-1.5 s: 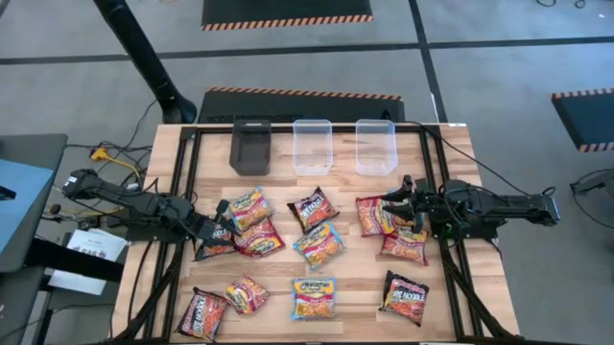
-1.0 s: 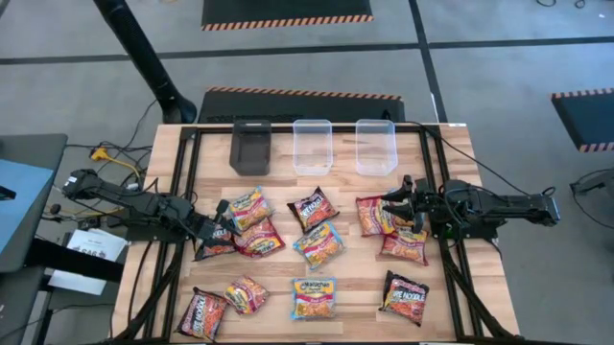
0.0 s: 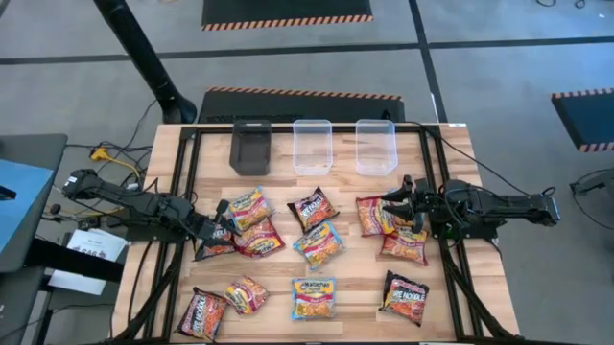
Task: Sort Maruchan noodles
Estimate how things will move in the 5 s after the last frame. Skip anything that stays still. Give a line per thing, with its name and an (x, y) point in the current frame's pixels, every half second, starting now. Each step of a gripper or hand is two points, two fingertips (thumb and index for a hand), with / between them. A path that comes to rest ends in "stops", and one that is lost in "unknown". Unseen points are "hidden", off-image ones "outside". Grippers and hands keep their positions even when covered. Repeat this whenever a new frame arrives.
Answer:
robot's left gripper: (241, 238)/(237, 245) (241, 237)/(237, 245) (245, 227)/(242, 235) (246, 213)/(245, 220) (245, 206)/(246, 213) (243, 194)/(245, 202) (236, 178)/(239, 186) (234, 171)/(237, 184) (240, 162)/(246, 178) (251, 184)/(257, 196) (253, 194)/(259, 205)

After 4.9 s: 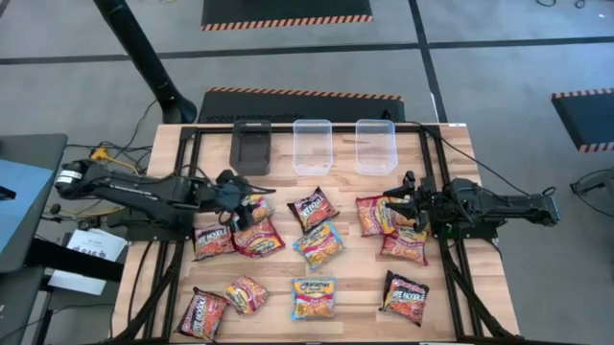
blue and yellow Maruchan packet: (248, 208) (248, 208) (250, 209) (253, 210) (256, 209) (252, 214) (251, 200) (253, 173) (255, 145) (253, 127) (253, 122)
robot's left gripper: (255, 193)/(260, 204) (252, 200)/(258, 211) (251, 205)/(256, 216) (251, 209)/(254, 215) (253, 213)/(253, 213) (256, 214)/(256, 214) (257, 214)/(257, 214) (257, 197)/(257, 197) (253, 155)/(253, 155) (252, 130)/(252, 130) (247, 121)/(247, 121)

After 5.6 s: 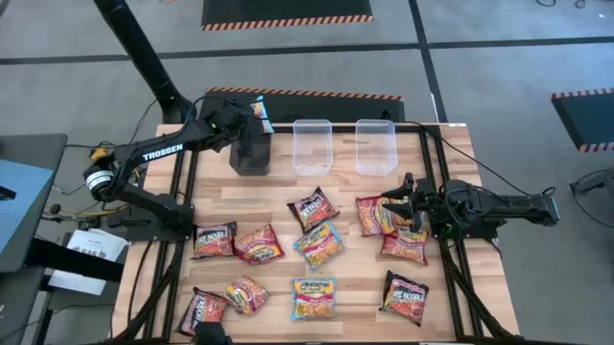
blue and yellow Maruchan packet: (254, 117) (254, 122) (253, 126) (252, 123) (253, 123) (252, 122) (252, 124) (253, 130) stops
human hand: outside outside (219, 333)/(207, 329) (216, 330)/(204, 326) (220, 330)/(207, 325) (220, 329)/(208, 324) (218, 332)/(206, 326) (224, 337)/(215, 332) (226, 338)/(217, 332) (222, 335)/(211, 328) (229, 337)/(220, 331)
robot's left gripper: (252, 123)/(252, 123) (256, 128)/(256, 128) (256, 129)/(256, 129) (251, 123)/(251, 123) (255, 125)/(255, 125) (255, 123)/(256, 127) (254, 123)/(255, 129) (262, 129)/(263, 135) (265, 133)/(267, 139) (260, 135)/(262, 141) (267, 135)/(268, 140)

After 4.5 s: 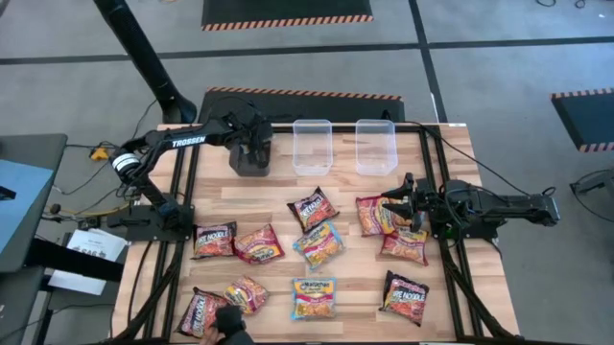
robot's left gripper: (260, 135)/(262, 141) (267, 135)/(268, 140) (272, 131)/(273, 135) (265, 135)/(267, 139) (267, 138)/(268, 141) (267, 129)/(268, 133) (267, 133)/(269, 137) (257, 139)/(259, 143) (253, 150)/(255, 155) stops
robot's right gripper: (383, 205)/(382, 194) (383, 205)/(382, 194) (383, 205)/(382, 194) (382, 203)/(382, 193) (382, 203)/(382, 192) (382, 203)/(382, 192) (385, 199)/(384, 188) (394, 192)/(393, 179) (393, 197)/(392, 184) (391, 234)/(388, 225) (398, 274)/(400, 265)

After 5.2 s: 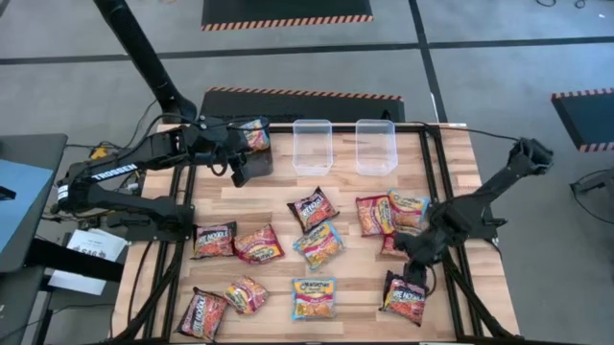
black Fire Noodle packet: (405, 298) (405, 298) (403, 301) (401, 303) (399, 306) (397, 286) (392, 267) (375, 229) (370, 193) (373, 154) (377, 128)
robot's right gripper: (405, 285)/(408, 277) (412, 301)/(417, 292) (410, 302)/(415, 294) (404, 300)/(410, 293) (405, 298)/(405, 297) (409, 285)/(409, 285) (403, 272)/(403, 272) (387, 233)/(387, 233) (379, 196)/(379, 196) (383, 153)/(383, 153) (386, 118)/(386, 118)

